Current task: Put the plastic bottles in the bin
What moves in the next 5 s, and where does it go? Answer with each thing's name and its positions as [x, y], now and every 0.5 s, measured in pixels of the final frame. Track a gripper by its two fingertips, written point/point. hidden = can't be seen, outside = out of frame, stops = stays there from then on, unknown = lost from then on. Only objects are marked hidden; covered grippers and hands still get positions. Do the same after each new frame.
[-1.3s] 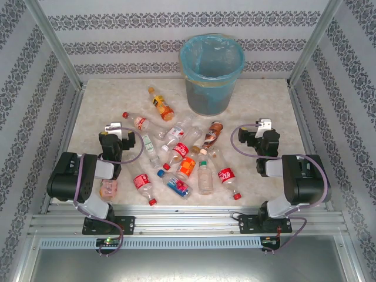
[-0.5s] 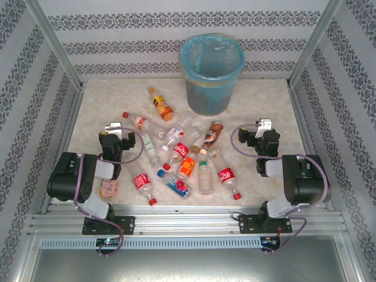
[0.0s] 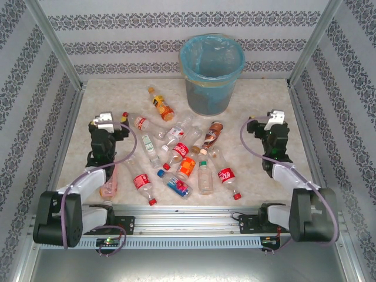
clear cola bottle with red label: [140, 179] [140, 179] [140, 179] [140, 179] [141, 178] [142, 177] [141, 167] [141, 133] [151, 111] [164, 104] [164, 104]
robot's left gripper: [100, 120]/[122, 118] [115, 103]/[133, 102] [120, 156]/[136, 151] [131, 182]/[147, 175] [136, 183]/[149, 177] [138, 180]/[149, 175] [137, 177]/[146, 173] [132, 134]/[142, 133] [151, 102]/[159, 105] [162, 109]/[168, 114] [163, 109]/[168, 114]
robot's right gripper: [254, 117]/[275, 120] [235, 110]/[253, 110] [182, 136]/[198, 128] [182, 137]/[199, 128] [183, 136]/[201, 127] [183, 135]/[202, 126] [184, 134]/[202, 125] [173, 113]/[190, 103] [161, 110]/[175, 100] [156, 92]/[171, 81] [153, 90]/[168, 81]

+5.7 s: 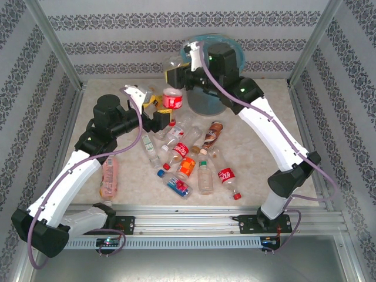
clear cola bottle with red label: [173, 89] [210, 26] [211, 51] [208, 58] [206, 64] [204, 68] hidden [206, 68] stops
pink bottle: [109, 179] [109, 179] [109, 179] [109, 179] [109, 179] [109, 179] [109, 179] [109, 179] [119, 179] [115, 146] [127, 107]
robot's left gripper: [156, 98]/[171, 111] [148, 92]/[167, 103] [147, 95]/[165, 106] [146, 98]/[164, 108] [144, 97]/[163, 108] [129, 110]/[150, 113] [106, 162]/[126, 155] [102, 180]/[121, 170] [115, 182]/[125, 176] [103, 144]/[112, 139] [123, 98]/[133, 97]
robot's right gripper: [167, 74]/[176, 70] [205, 12]/[218, 8] [206, 37]/[216, 34] [202, 46]/[217, 41] [200, 43]/[215, 39] [187, 33]/[204, 26] [164, 89]/[179, 79] [173, 100]/[188, 91] [180, 101]/[195, 93] [181, 100]/[196, 93] [189, 95]/[205, 87]

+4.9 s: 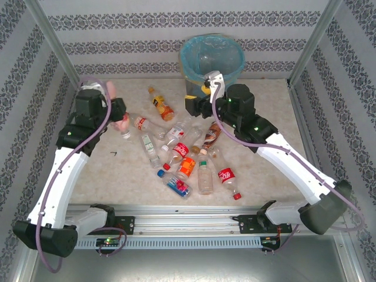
pink bottle: [117, 109] [163, 98] [181, 106] [181, 110] [182, 110] [181, 109] [190, 90] [202, 66] [219, 34] [229, 26] [223, 51]
robot's left gripper: [110, 105]/[120, 103] [162, 92]/[171, 97] [183, 102]/[189, 109] [185, 107]/[190, 115] [185, 105]/[190, 114] [183, 103]/[189, 112] [178, 94]/[190, 111] [159, 90]/[177, 106] [165, 85]/[184, 97] [178, 87]/[195, 96] [184, 86]/[201, 95]
robot's right gripper: [186, 97]/[201, 89] [201, 96]/[217, 86] [198, 106]/[213, 90] [181, 105]/[195, 85] [173, 103]/[183, 86] [171, 102]/[178, 90] [175, 95]/[184, 83] [190, 68]/[203, 60] [211, 23]/[227, 17] [222, 13]/[238, 10] [214, 38]/[227, 35]

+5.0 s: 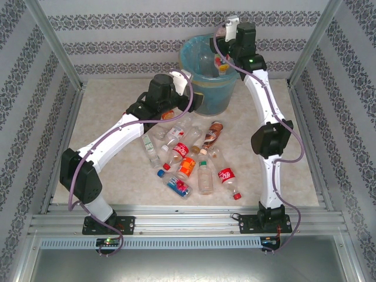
pink bottle: [223, 51] [222, 62] [222, 74] hidden hidden hidden hidden [222, 74] stops
clear square bottle with white-green label: [151, 150] [151, 150] [151, 150] [151, 150] [150, 150] [146, 153] [141, 143] [154, 99] [173, 106] [173, 113] [173, 117]
robot's left gripper: [184, 86]/[201, 95] [184, 87]/[200, 95] [174, 89]/[191, 97] [139, 132]/[154, 128] [140, 150]/[155, 146] [142, 154]/[154, 151] [137, 143]/[147, 140] [153, 93]/[163, 98] [178, 101]/[183, 112] [181, 109]/[184, 122] [180, 113]/[181, 128]
robot's right gripper: [214, 38]/[227, 35] [212, 40]/[228, 36] [206, 34]/[224, 29] [184, 52]/[201, 43] [189, 73]/[207, 62] [193, 79]/[211, 69] [195, 81]/[214, 71] [188, 95]/[202, 79] [186, 111]/[194, 89] [173, 114]/[181, 91] [171, 120]/[173, 100]

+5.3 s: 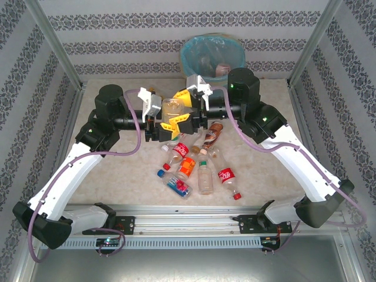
clear square bottle with white-green label: [173, 118] [180, 106] [201, 70] [210, 55] [208, 62] [207, 68] stops
robot's left gripper: [181, 115]/[181, 129] [177, 104]/[183, 126] [160, 91]/[177, 112] [160, 93]/[177, 111] [161, 96]/[178, 113] [161, 100]/[178, 117] [161, 101]/[178, 117] [163, 107]/[179, 120] [139, 111]/[157, 109] [137, 123]/[152, 114] [139, 131]/[151, 123]
robot's right gripper: [170, 121]/[171, 103] [173, 112]/[177, 97] [200, 60]/[212, 50] [213, 34]/[226, 29] [197, 51]/[207, 47] [190, 54]/[206, 49] [190, 53]/[200, 49] [197, 31]/[212, 26] [192, 57]/[209, 47] [204, 85]/[221, 74] [209, 95]/[226, 85]

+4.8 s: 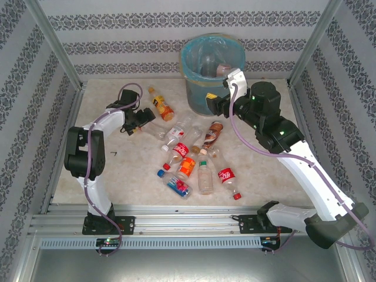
clear cola bottle with faded red label: [146, 126] [146, 125] [141, 108] [150, 95] [171, 108] [179, 114] [178, 115] [182, 101] [199, 55] [216, 49] [211, 69]
robot's left gripper: [137, 129]/[151, 119] [143, 131]/[154, 125] [139, 120]/[149, 117] [148, 95]/[160, 99] [176, 105]/[183, 119] [181, 110]/[186, 124] [181, 110]/[186, 125] [169, 103]/[182, 127] [155, 96]/[176, 110] [150, 105]/[171, 116] [150, 106]/[171, 116]
robot's right gripper: [209, 94]/[226, 84] [208, 96]/[226, 85] [205, 98]/[222, 87] [199, 93]/[215, 81] [191, 96]/[204, 80] [187, 97]/[198, 82] [180, 99]/[183, 91] [184, 89]/[188, 82] [198, 21]/[207, 15] [214, 28]/[221, 26] [208, 59]/[214, 58]

